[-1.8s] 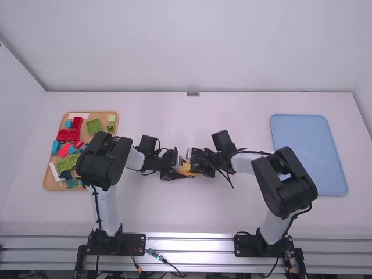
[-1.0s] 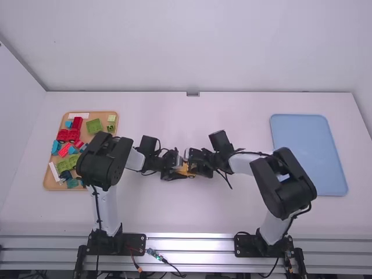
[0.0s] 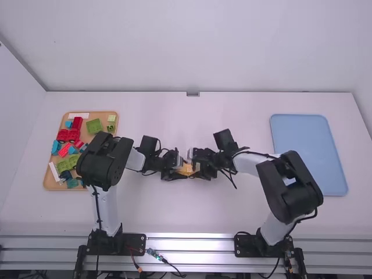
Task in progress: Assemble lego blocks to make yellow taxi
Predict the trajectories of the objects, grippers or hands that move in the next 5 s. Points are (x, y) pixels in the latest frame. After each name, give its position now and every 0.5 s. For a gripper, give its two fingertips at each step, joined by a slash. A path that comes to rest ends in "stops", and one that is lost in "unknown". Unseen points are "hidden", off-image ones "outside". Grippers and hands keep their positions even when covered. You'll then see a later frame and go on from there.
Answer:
robot's right gripper: (191, 175)/(192, 160) (192, 173)/(193, 161) (192, 170)/(193, 164) (194, 172)/(195, 166) (192, 173)/(193, 167) (191, 178)/(193, 162) (194, 169)/(194, 159) (190, 168)/(190, 168) (186, 170)/(186, 170) stops

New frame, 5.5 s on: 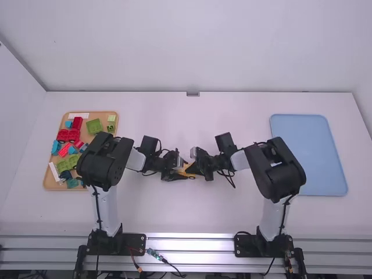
robot's left gripper: (188, 165)/(187, 177) (188, 165)/(187, 177) (188, 165)/(187, 177) (188, 164)/(187, 177) (187, 161)/(188, 173) (188, 161)/(189, 172) (188, 158)/(189, 176) (182, 157)/(185, 176) (172, 151)/(178, 168) (151, 131)/(160, 150) (107, 120)/(128, 130)
robot's right gripper: (187, 171)/(187, 171) (192, 168)/(192, 168) (189, 168)/(189, 168) (191, 166)/(191, 166) (209, 161)/(209, 161) (217, 167)/(228, 154) (217, 168)/(231, 150) (216, 166)/(231, 149) (216, 165)/(230, 148) (215, 162)/(230, 145) (215, 160)/(229, 143)

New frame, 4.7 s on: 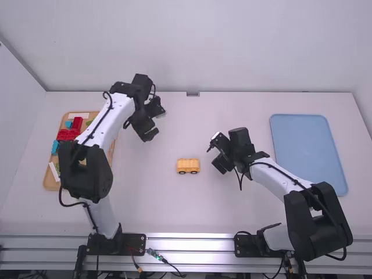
robot's left gripper: (137, 121)/(150, 139) (85, 124)/(109, 128) (86, 134)/(108, 134) (93, 140)/(114, 140) (96, 143)/(111, 143) (95, 144)/(112, 144) (99, 146)/(110, 146) (100, 146)/(110, 146) (103, 147)/(110, 147) stops

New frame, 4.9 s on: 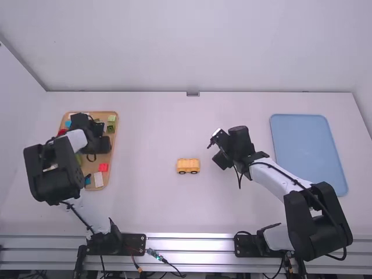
orange-yellow lego brick: hidden hidden (132, 122) (180, 132) (196, 139) (198, 140) (205, 142) (211, 144) (215, 152) (218, 162) (220, 169)
robot's left gripper: (104, 148)/(110, 148) (100, 140)/(106, 139) (129, 125)/(133, 127) (184, 135)/(185, 141) (196, 140)/(196, 146) (196, 141)/(197, 148) (195, 133)/(197, 156) (180, 136)/(187, 154) (167, 141)/(178, 157) (157, 134)/(171, 151) (157, 134)/(170, 151)
robot's right gripper: (216, 155)/(231, 138) (213, 152)/(229, 135) (195, 141)/(209, 123) (194, 147)/(199, 124) (197, 146)/(197, 134) (197, 146)/(197, 139) (196, 143)/(196, 137) (206, 146)/(211, 142) (218, 155)/(222, 151) (216, 169)/(218, 163) (217, 171)/(220, 165)

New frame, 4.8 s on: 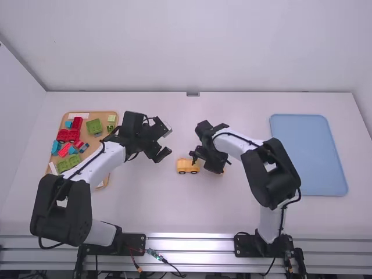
orange-yellow lego brick: (220, 169) (220, 169) (219, 170) (219, 170) (220, 169) (220, 170) (219, 169) (216, 169) (213, 168) (204, 163) (199, 160)
robot's left gripper: (157, 134)/(170, 151) (157, 134)/(170, 151) (157, 138)/(169, 156) (172, 144)/(176, 167) (180, 149)/(182, 172) (183, 154)/(185, 176) (183, 155)/(185, 177) (183, 155)/(185, 177) (186, 156)/(187, 178) (188, 157)/(189, 172) (188, 158)/(189, 171)
robot's right gripper: (216, 171)/(218, 165) (218, 172)/(222, 163) (213, 174)/(220, 155) (213, 165)/(221, 144) (218, 177)/(225, 158) (217, 177)/(223, 159) (218, 173)/(220, 165) (217, 172)/(218, 167) (214, 171)/(214, 166) (205, 165)/(205, 159) (201, 161)/(201, 156)

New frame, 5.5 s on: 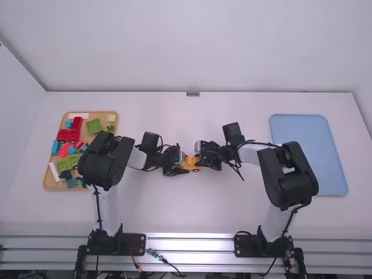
robot's right gripper: (195, 163)/(195, 157) (194, 165)/(194, 160) (190, 166)/(190, 161) (191, 166)/(191, 161) (190, 166)/(190, 161) (190, 166)/(190, 161) (190, 166)/(190, 160) (192, 170)/(192, 161) (191, 169)/(191, 157) (201, 172)/(202, 153) (213, 172)/(217, 150)

